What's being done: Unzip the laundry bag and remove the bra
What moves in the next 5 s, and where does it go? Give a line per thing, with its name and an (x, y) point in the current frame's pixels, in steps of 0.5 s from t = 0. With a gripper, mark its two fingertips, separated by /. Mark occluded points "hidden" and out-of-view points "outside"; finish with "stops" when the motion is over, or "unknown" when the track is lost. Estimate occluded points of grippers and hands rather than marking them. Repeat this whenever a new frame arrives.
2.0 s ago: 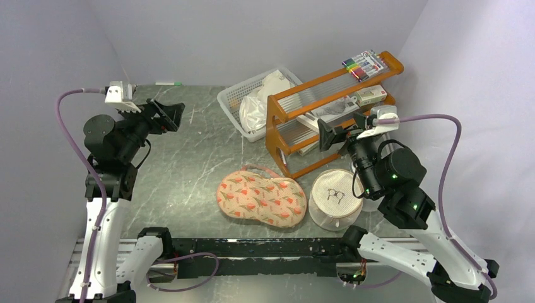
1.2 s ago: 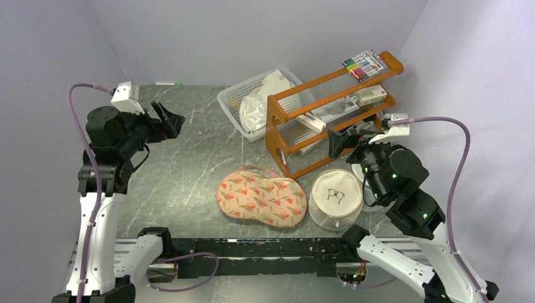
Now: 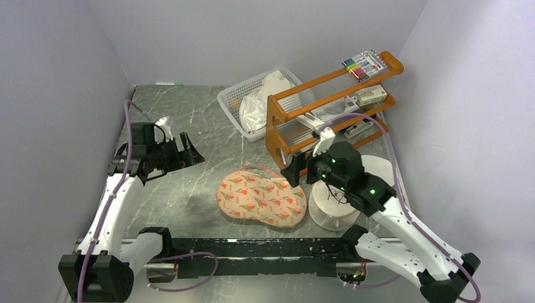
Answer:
peach floral laundry bag: (262, 198) (262, 198) (261, 198) (242, 198) (237, 198) (236, 197) (220, 192) (203, 184) (203, 184) (201, 179) (200, 174)
robot's left gripper: (185, 164)/(204, 159) (179, 154)/(199, 151) (177, 152)/(197, 150) (177, 152)/(197, 150) (177, 152)/(197, 150) (177, 152)/(197, 150) (178, 153)/(198, 150) (177, 151)/(197, 148) (179, 151)/(198, 149) (180, 152)/(199, 150) (186, 152)/(204, 153)
robot's right gripper: (281, 171)/(303, 162) (258, 207)/(275, 193) (261, 211)/(282, 197) (220, 211)/(241, 198) (205, 193)/(227, 180) (239, 215)/(260, 202) (199, 202)/(219, 188) (211, 192)/(231, 176) (238, 223)/(251, 212) (236, 198)/(244, 194) (240, 177)/(249, 173)

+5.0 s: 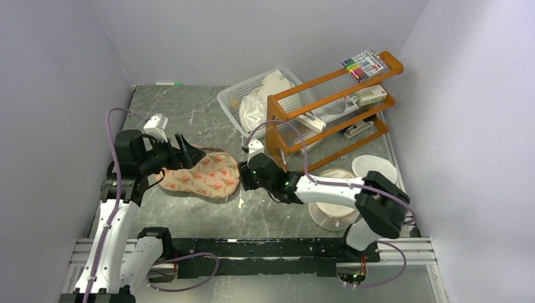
peach floral laundry bag: (200, 174) (199, 174) (197, 172) (195, 173) (196, 173) (197, 172) (204, 179) (208, 180) stops
robot's left gripper: (187, 152)/(205, 153) (185, 151)/(203, 153) (183, 150)/(202, 153) (191, 146)/(211, 150) (181, 148)/(203, 149) (175, 147)/(198, 147) (190, 150)/(211, 155) (208, 156)/(227, 171) (233, 166)/(244, 183) (238, 174)/(247, 190) (242, 173)/(242, 174)
robot's right gripper: (240, 178)/(249, 173) (220, 202)/(236, 193) (225, 188)/(228, 187) (244, 171)/(246, 170) (216, 179)/(224, 172) (207, 188)/(216, 180) (227, 174)/(239, 167) (238, 168)/(250, 157) (270, 159)/(286, 150) (296, 157)/(313, 151) (292, 166)/(309, 160)

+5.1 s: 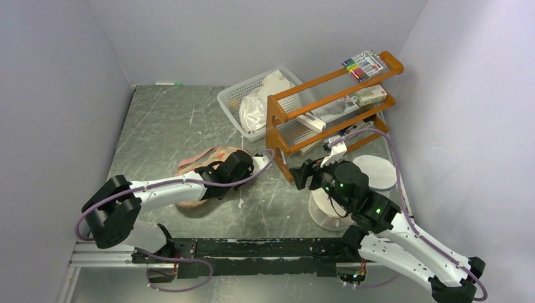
robot's left gripper: (242, 173)/(242, 173) (243, 169)/(243, 169) (242, 169)/(243, 169) (242, 167)/(242, 167) (241, 166)/(241, 166) (241, 165)/(241, 166) (241, 165)/(241, 165) (236, 159)/(251, 177) (216, 201)/(232, 195) (204, 196)/(219, 185) (204, 198)/(216, 184)
robot's right gripper: (291, 168)/(308, 162) (276, 187)/(290, 181) (251, 191)/(261, 184) (248, 174)/(256, 167) (248, 168)/(251, 166) (249, 167)/(249, 166) (258, 160)/(259, 160) (258, 168)/(258, 168) (255, 171)/(256, 171) (246, 197)/(246, 196) (241, 203)/(241, 203)

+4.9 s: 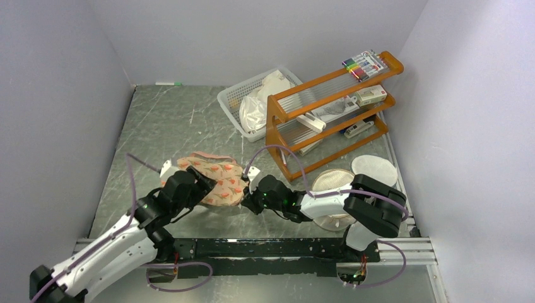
peach floral laundry bag: (205, 180) (205, 180) (202, 177) (199, 174) (213, 168) (222, 165) (221, 166) (221, 166) (224, 165) stops
robot's left gripper: (203, 193)/(215, 181) (218, 205)/(226, 195) (217, 194)/(217, 194) (213, 193)/(213, 193) (211, 186)/(212, 186) (202, 190)/(223, 183) (206, 210)/(221, 198) (215, 201)/(220, 197) (214, 196)/(214, 196) (208, 194)/(208, 194) (199, 198)/(215, 187)
robot's right gripper: (241, 203)/(241, 202) (240, 204)/(240, 203) (243, 195)/(243, 195) (245, 180)/(245, 180) (241, 202)/(241, 202) (236, 205)/(236, 205) (235, 208)/(235, 208) (225, 207)/(225, 207) (232, 204)/(232, 204) (245, 197)/(245, 197) (236, 205)/(237, 205)

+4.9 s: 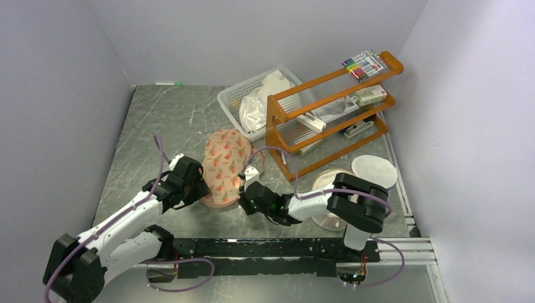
robot's left gripper: (198, 196)/(210, 190) (199, 205)/(215, 191) (209, 218)/(219, 202) (217, 205)/(217, 203) (203, 195)/(203, 195) (186, 186)/(186, 186) (184, 198)/(197, 183) (191, 203)/(205, 186) (207, 200)/(220, 185) (213, 197)/(220, 189) (208, 191)/(211, 187)
robot's right gripper: (239, 202)/(239, 202) (236, 206)/(236, 206) (231, 207)/(232, 207) (227, 211)/(227, 210) (234, 202)/(234, 202) (248, 196)/(248, 196) (243, 201)/(243, 201) (241, 203)/(242, 202) (240, 204)/(240, 203) (240, 205)/(240, 204) (245, 203)/(245, 203)

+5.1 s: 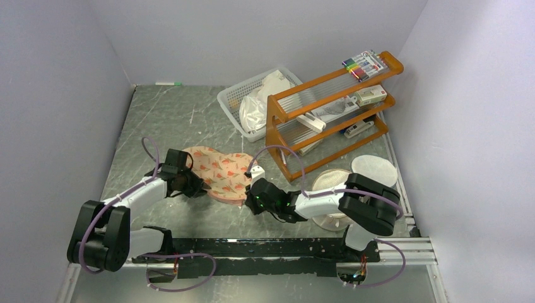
peach floral laundry bag: (220, 174) (217, 175) (217, 176) (215, 176) (211, 173) (211, 172) (218, 169) (217, 167) (211, 165) (216, 167) (215, 167)
robot's left gripper: (206, 191)/(209, 187) (197, 190)/(199, 188) (191, 189)/(206, 177) (204, 201)/(217, 187) (222, 210)/(234, 195) (226, 200)/(228, 198) (216, 197)/(216, 197) (204, 193)/(204, 193) (201, 191)/(201, 191) (193, 205)/(208, 190) (210, 210)/(224, 196)
robot's right gripper: (246, 202)/(247, 202) (253, 199)/(254, 199) (249, 204)/(250, 204) (244, 205)/(245, 204) (236, 203)/(237, 203) (236, 206)/(236, 205) (248, 204)/(248, 203) (251, 197)/(251, 197) (247, 191)/(248, 191) (248, 196)/(249, 196) (242, 201)/(243, 201)

